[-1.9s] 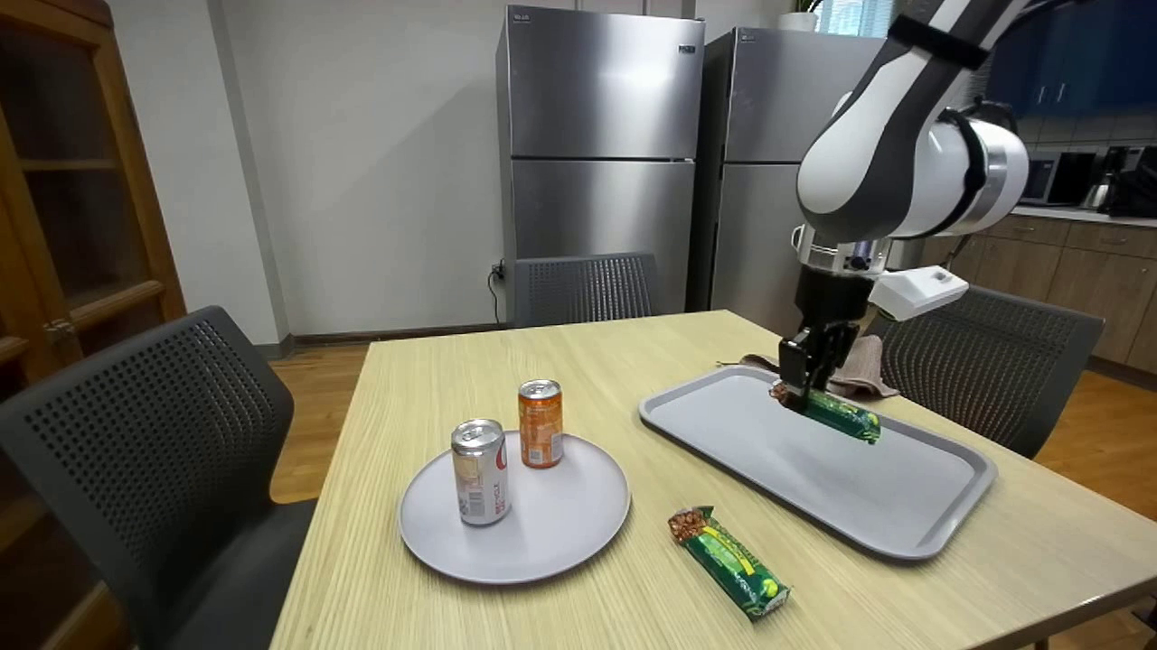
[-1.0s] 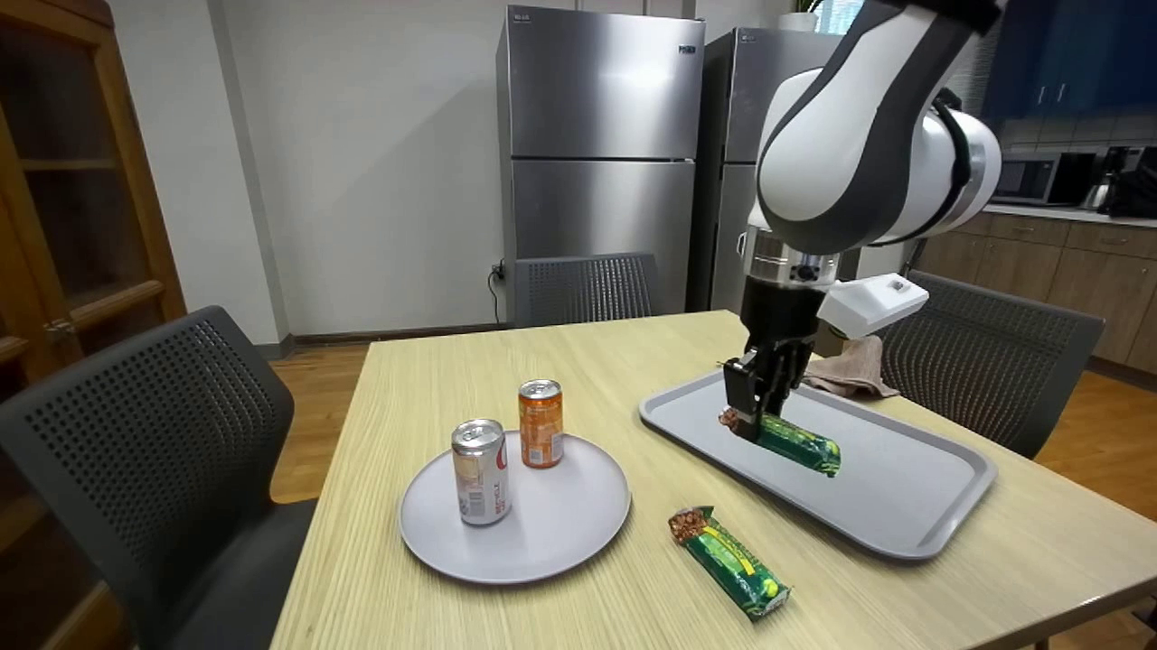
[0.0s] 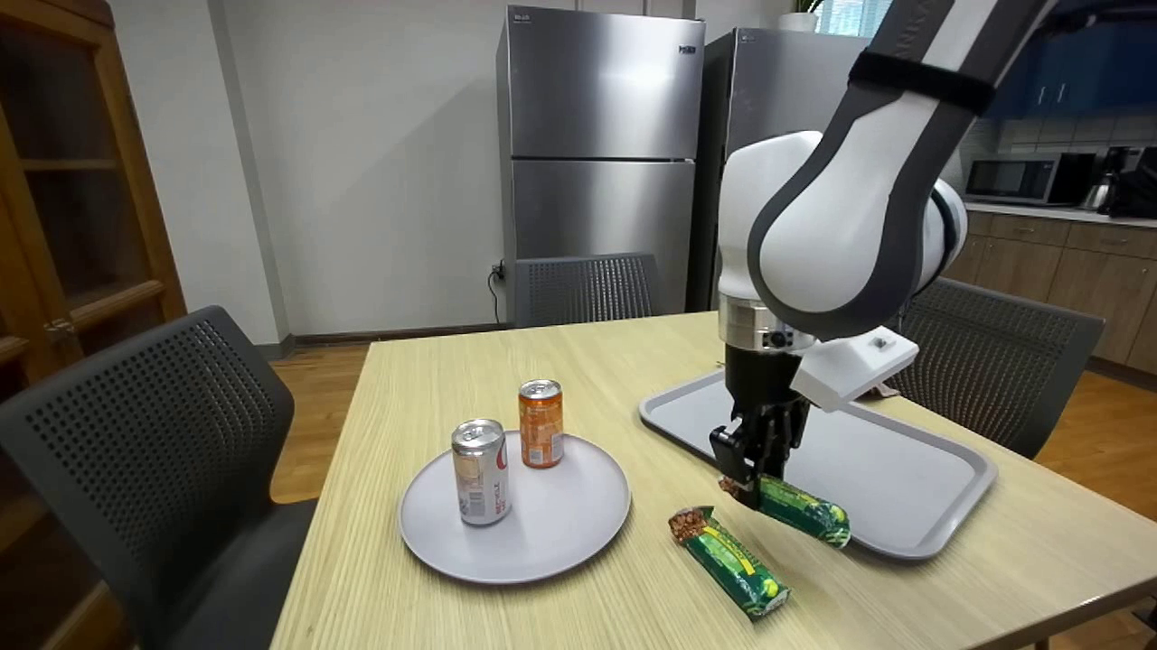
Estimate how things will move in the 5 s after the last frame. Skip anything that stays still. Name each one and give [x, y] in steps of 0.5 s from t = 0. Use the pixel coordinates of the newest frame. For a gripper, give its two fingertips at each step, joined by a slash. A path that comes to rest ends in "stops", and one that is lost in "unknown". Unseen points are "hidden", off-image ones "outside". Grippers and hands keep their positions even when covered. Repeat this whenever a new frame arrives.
green granola bar: [786, 506] [786, 528] [785, 532] stops
gripper: [770, 488]/[751, 505] [772, 506]/[751, 525] [772, 474]/[728, 511] [747, 448]/[702, 485] [710, 431]/[666, 468] [666, 409]/[622, 443] [624, 406]/[579, 439] [590, 406]/[547, 439] [572, 405]/[530, 436] [557, 403]/[516, 431] [551, 407]/[523, 427]

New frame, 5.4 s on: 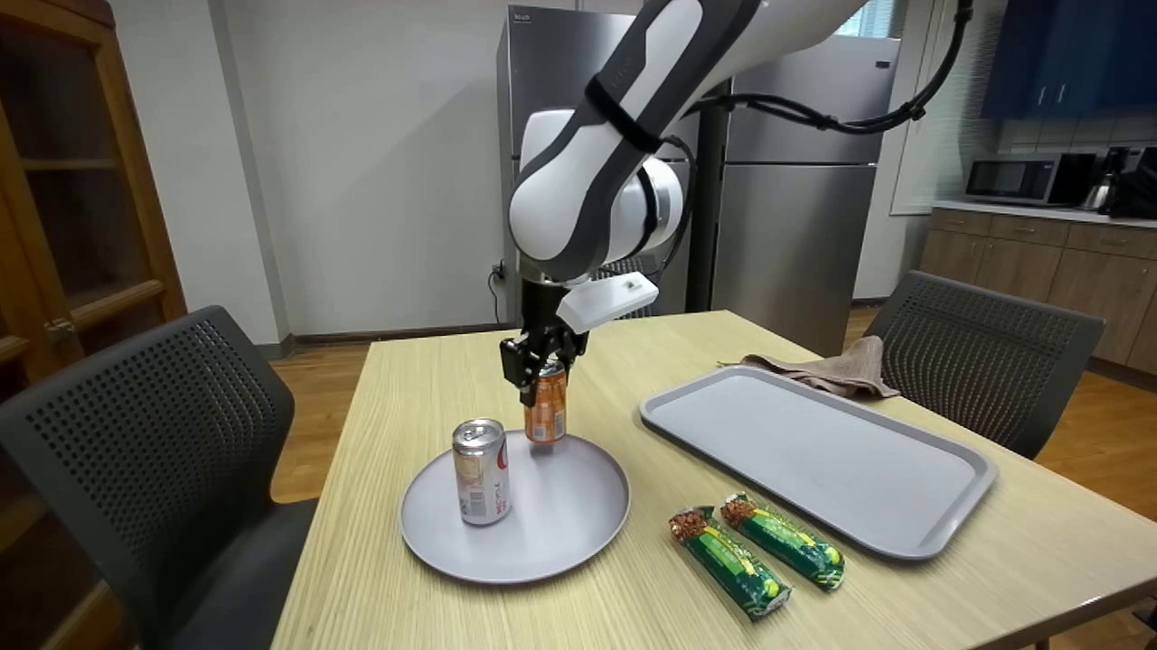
orange soda can: [544, 401] [585, 376] [629, 356] [683, 354] [739, 358] [790, 373] [835, 388] [869, 400] [882, 417] stops
gripper: [557, 387]/[529, 405] [591, 356]/[564, 371] [640, 344]/[614, 357] [694, 339]/[668, 350] [753, 347]/[727, 357] [803, 361]/[776, 371] [849, 376]/[821, 387] [882, 388]/[854, 400] [897, 392]/[866, 406] [899, 367]/[857, 384] [880, 330]/[838, 346]

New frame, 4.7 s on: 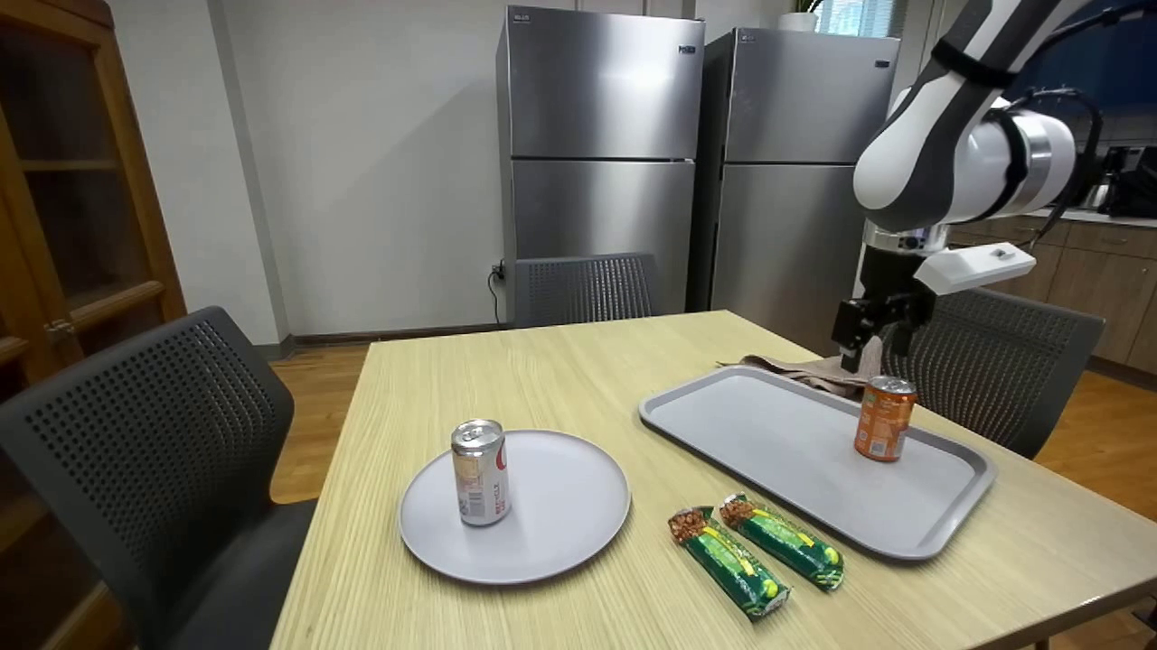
gripper: [895, 354]/[853, 371] [867, 322]/[826, 339] [817, 312]/[777, 330] [763, 317]/[726, 338] [711, 324]/[675, 349] [665, 336]/[629, 365] [623, 354]/[587, 390] [582, 387]/[545, 431] [537, 418]/[500, 468] [505, 434]/[469, 484] [506, 426]/[470, 470]

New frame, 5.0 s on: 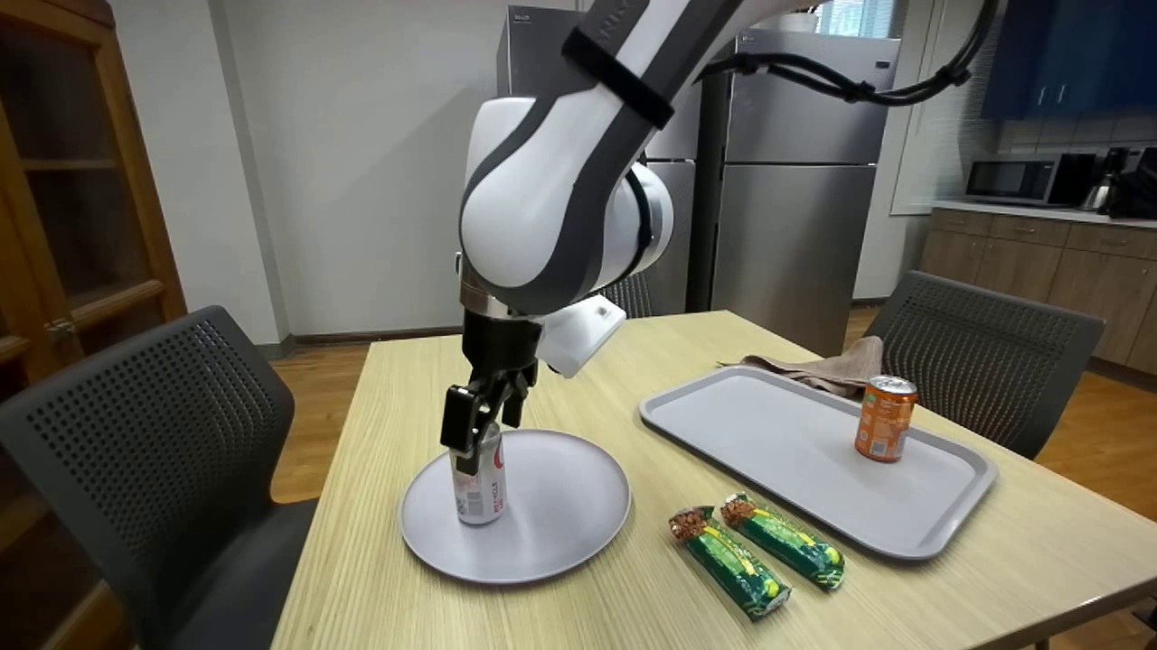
silver soda can: [477, 471] [477, 471] [491, 441] [506, 408] [526, 376] [581, 351] [637, 331] [687, 331] [728, 344] [752, 362] [759, 380]
gripper: [506, 426]/[470, 470] [496, 429]/[459, 474] [486, 438]/[461, 468] [496, 394]/[472, 420] [533, 349]/[509, 370] [588, 323]/[564, 340] [648, 309]/[624, 323] [697, 309]/[673, 322] [739, 324]/[715, 337] [772, 341]/[747, 353] [779, 359]/[754, 372]

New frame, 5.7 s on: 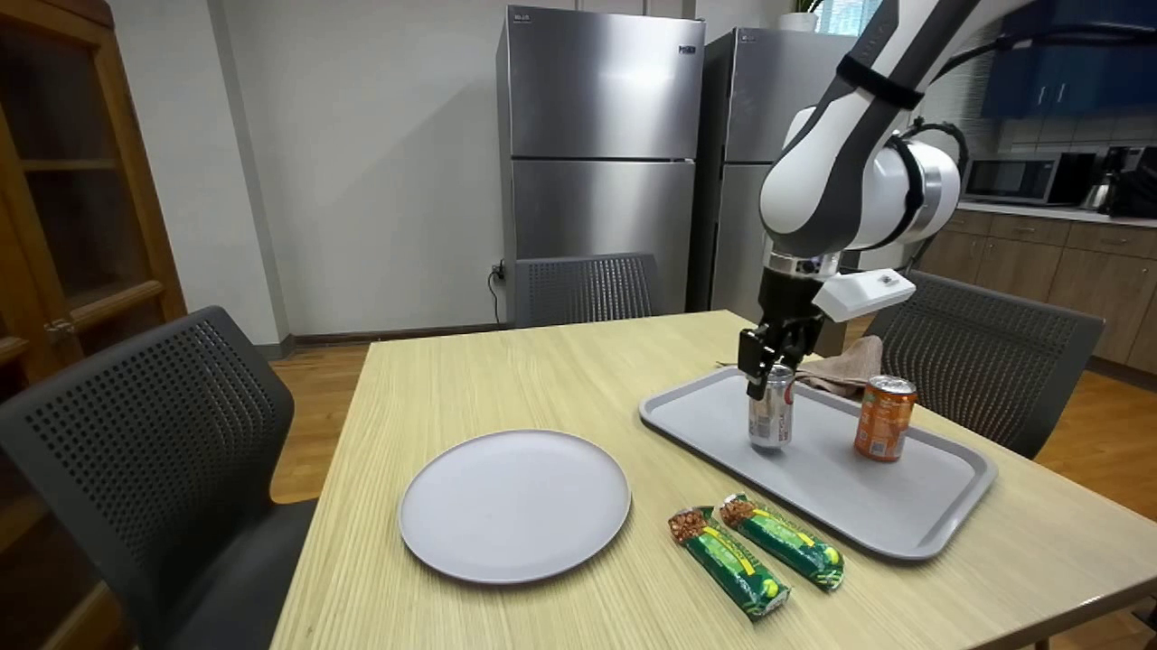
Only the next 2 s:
gripper: [782, 385]/[757, 398] [784, 370]/[747, 389] [779, 336]/[742, 354] [777, 299]/[739, 317] [779, 298]/[741, 315]

